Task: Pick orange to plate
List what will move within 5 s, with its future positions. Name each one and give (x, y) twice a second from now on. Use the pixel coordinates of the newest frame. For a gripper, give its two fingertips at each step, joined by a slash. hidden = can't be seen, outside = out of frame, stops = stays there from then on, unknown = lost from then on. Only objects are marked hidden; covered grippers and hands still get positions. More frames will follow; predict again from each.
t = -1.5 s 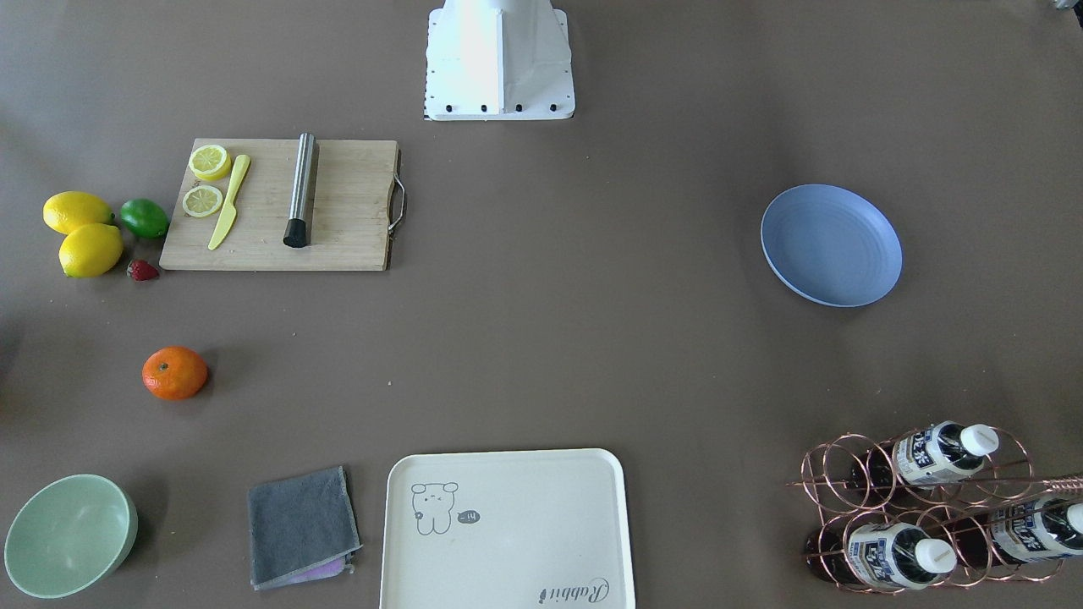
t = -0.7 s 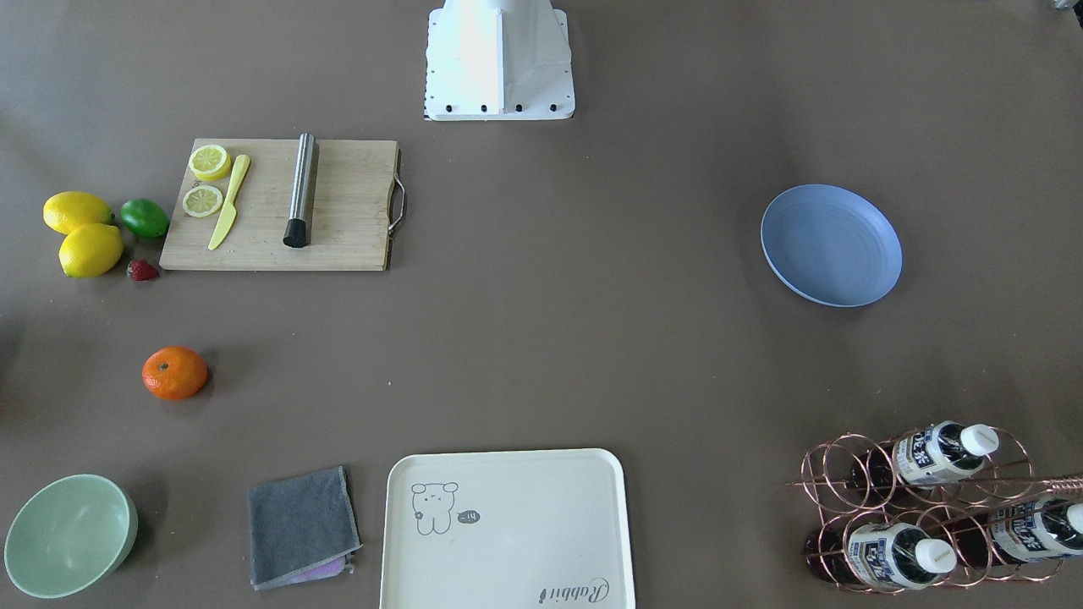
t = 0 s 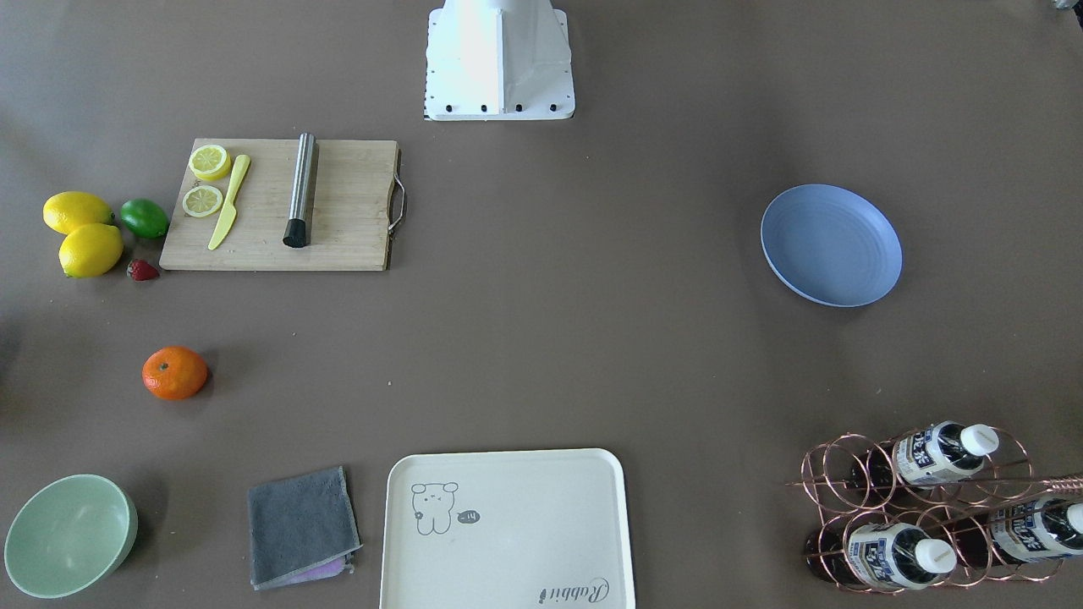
blue plate: (831, 245) (831, 245) (831, 245) (831, 245) (831, 245) (830, 245) (829, 244) (828, 244) (815, 252) (789, 264) (696, 275)
robot's left gripper: outside outside outside/(1066, 249) (1000, 274)/(950, 258) (940, 273)/(895, 258) (918, 274)/(882, 261) (901, 271)/(885, 265) (897, 271)/(887, 267) (883, 270)/(882, 270) (822, 304)/(821, 303) (718, 322)/(717, 322)

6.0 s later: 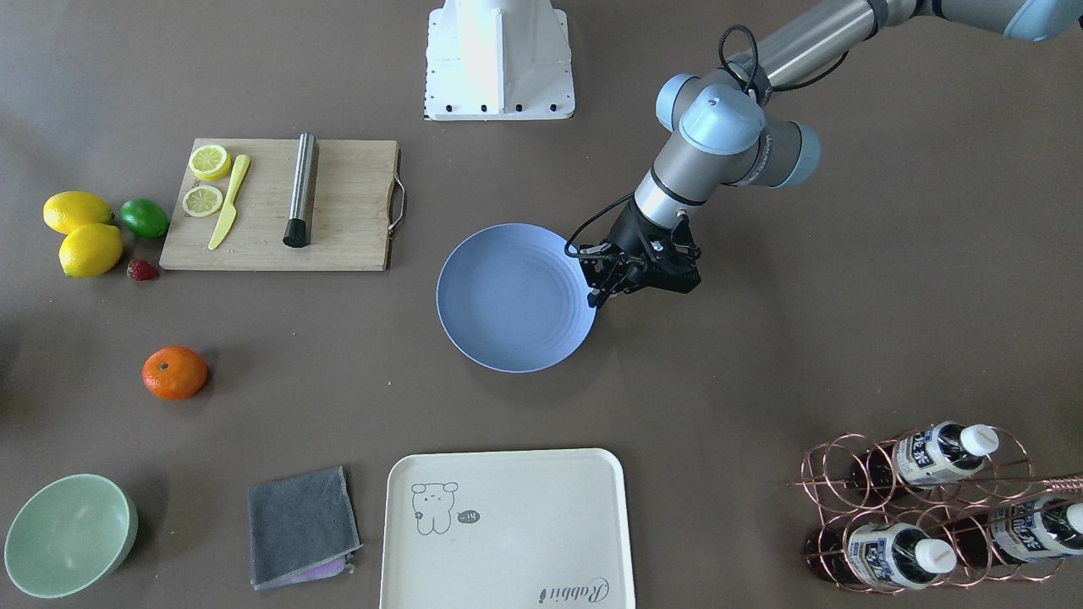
orange: (174, 372) (174, 372) (174, 372) (174, 372) (174, 372) (174, 372) (174, 372) (204, 364) (237, 354) (271, 345) (338, 326)
robot's left gripper: (593, 303)/(592, 302) (596, 306)/(592, 306) (655, 300)/(612, 292) (817, 286)/(759, 270) (1003, 268)/(940, 246) outside/(1039, 229) outside/(1045, 226) outside/(1042, 224) outside/(1041, 224) outside/(1041, 222) outside/(1035, 216)
robot's right gripper: outside outside outside (70, 341)/outside (151, 365)/(75, 374) (176, 373)/(102, 380) (202, 369)/(132, 376) (207, 378)/(140, 386) (211, 375)/(159, 380) (284, 354)/(231, 355) (449, 305)/(398, 300)

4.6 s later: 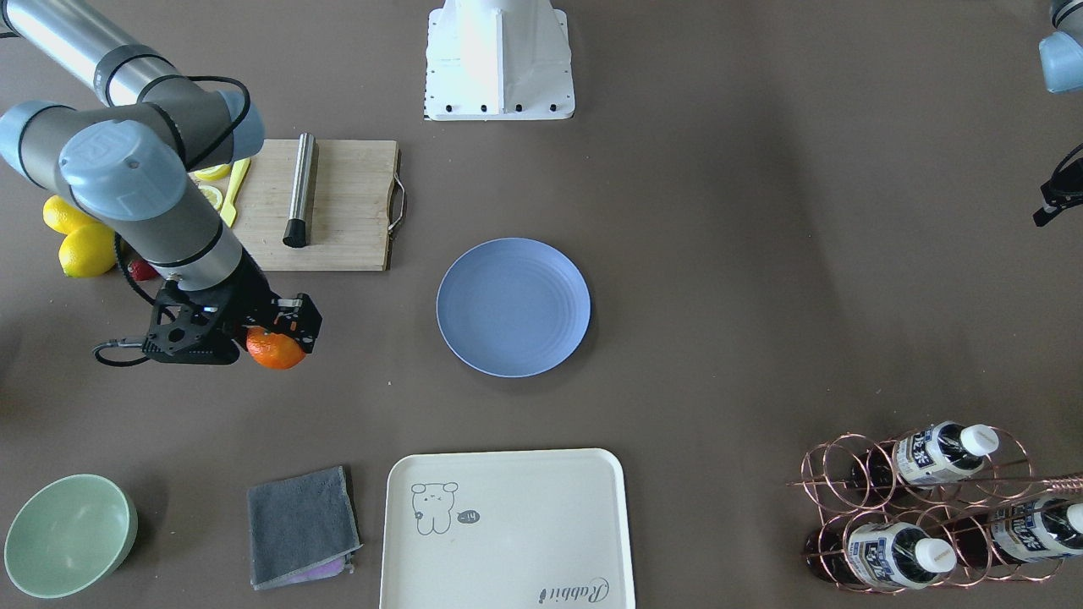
orange: (276, 343) (349, 323) (422, 302) (495, 282) (504, 290) (510, 299) stops
robot's left gripper: outside/(1041, 221) outside/(1034, 215) outside/(1033, 211) outside/(1033, 210) outside/(1032, 206) outside/(1032, 205) outside/(1032, 206) outside/(1030, 203) outside/(1034, 198) outside/(1050, 193) outside
robot's right gripper: (306, 348)/(253, 348) (470, 301)/(420, 296) (518, 296)/(470, 290) (529, 286)/(482, 281) (534, 311)/(487, 305) (536, 311)/(490, 305) (538, 316)/(480, 310) (423, 350)/(353, 347) (136, 316)/(51, 325) outside outside

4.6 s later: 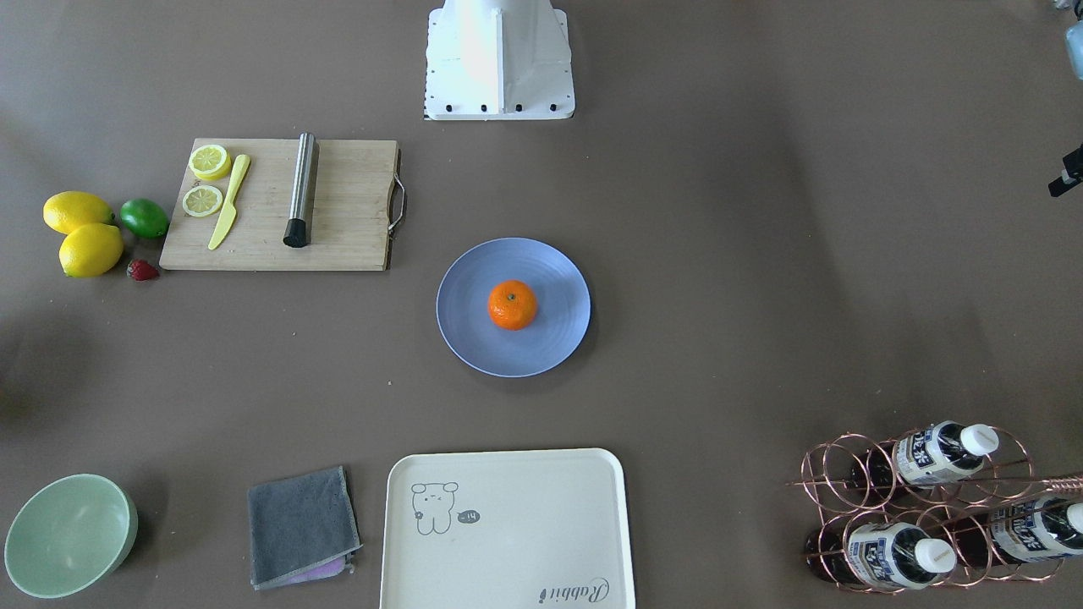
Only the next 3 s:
robot's left gripper: outside/(1057, 192) outside outside stops

